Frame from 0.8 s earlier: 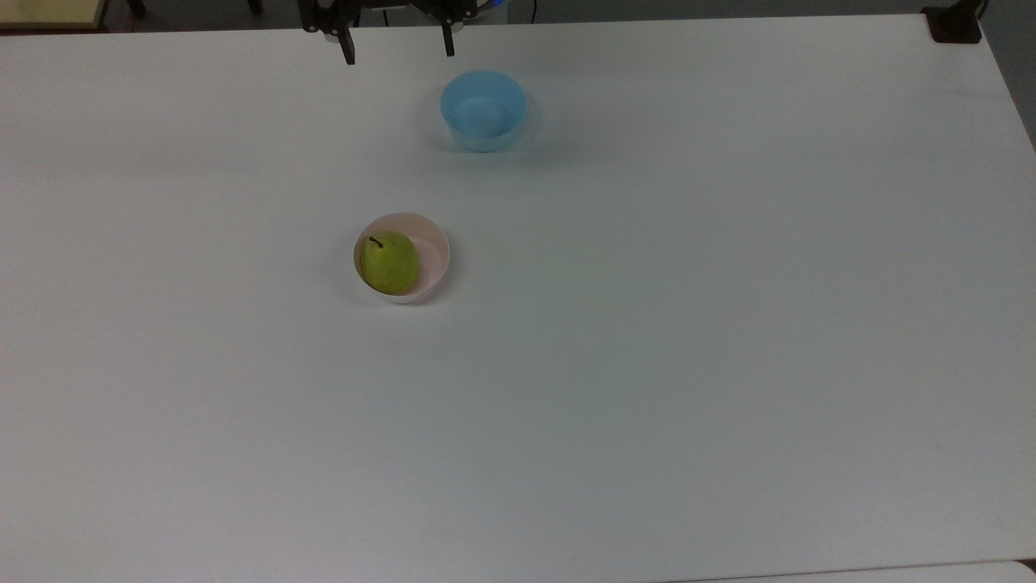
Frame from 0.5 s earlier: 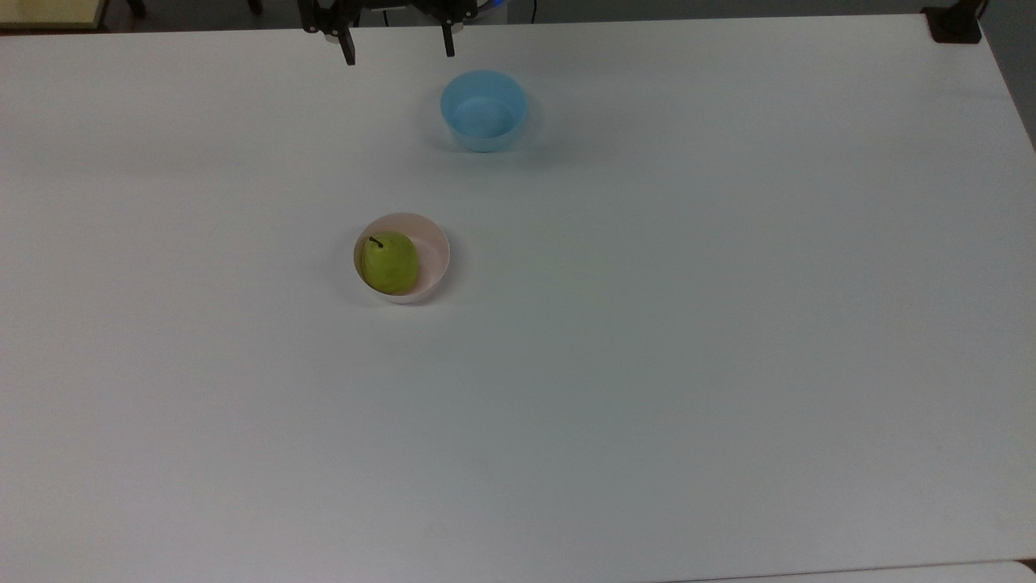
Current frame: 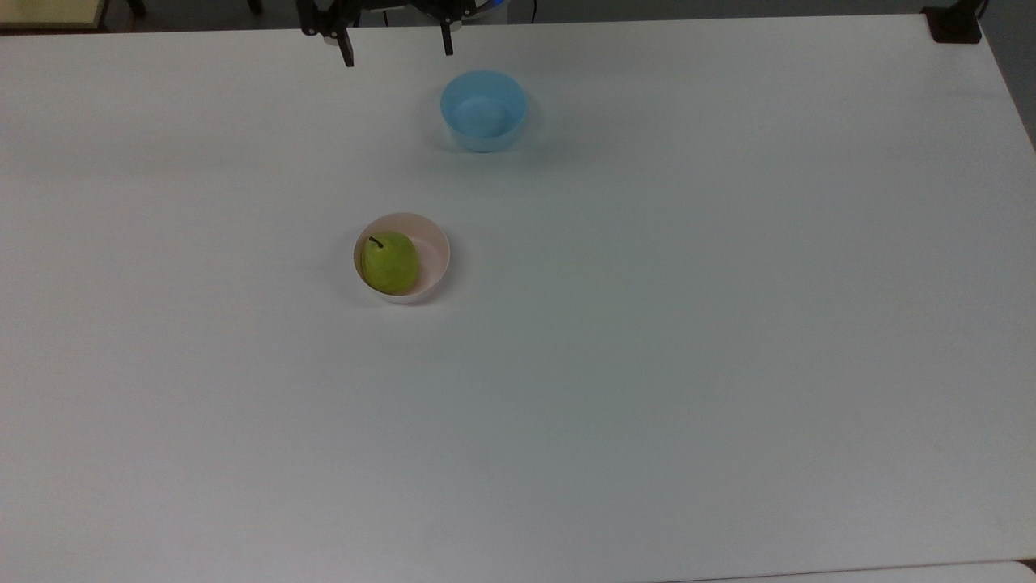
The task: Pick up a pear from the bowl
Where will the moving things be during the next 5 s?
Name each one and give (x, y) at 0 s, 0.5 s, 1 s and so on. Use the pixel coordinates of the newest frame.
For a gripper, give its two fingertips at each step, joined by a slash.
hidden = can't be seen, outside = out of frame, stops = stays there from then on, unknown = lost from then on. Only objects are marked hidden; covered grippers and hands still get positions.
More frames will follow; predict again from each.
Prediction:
green pear: (390, 262) (390, 262) (390, 262) (390, 262) (391, 262) (393, 259) (392, 232) (380, 179) (303, 157) (199, 182) (161, 231)
gripper: (353, 61)/(443, 51) (308, 118)/(391, 94) (318, 204)/(395, 183) (333, 243)/(407, 233) (353, 257)/(422, 249) (373, 270)/(414, 264) (369, 243)/(412, 237) (357, 168)/(407, 162) (286, 155)/(337, 151) (157, 179)/(206, 176) (131, 236)/(175, 235)

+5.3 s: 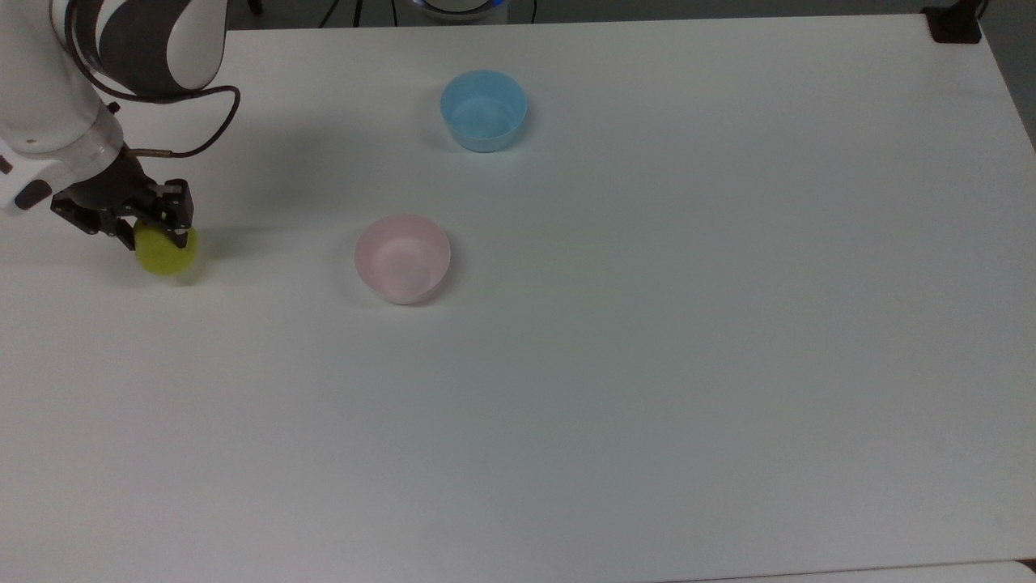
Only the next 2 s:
green pear: (165, 245) (176, 265) stops
gripper: (139, 247)/(182, 245) (137, 256)/(194, 254) (122, 226)/(201, 222) (231, 84)/(320, 85) (375, 65)/(464, 60)

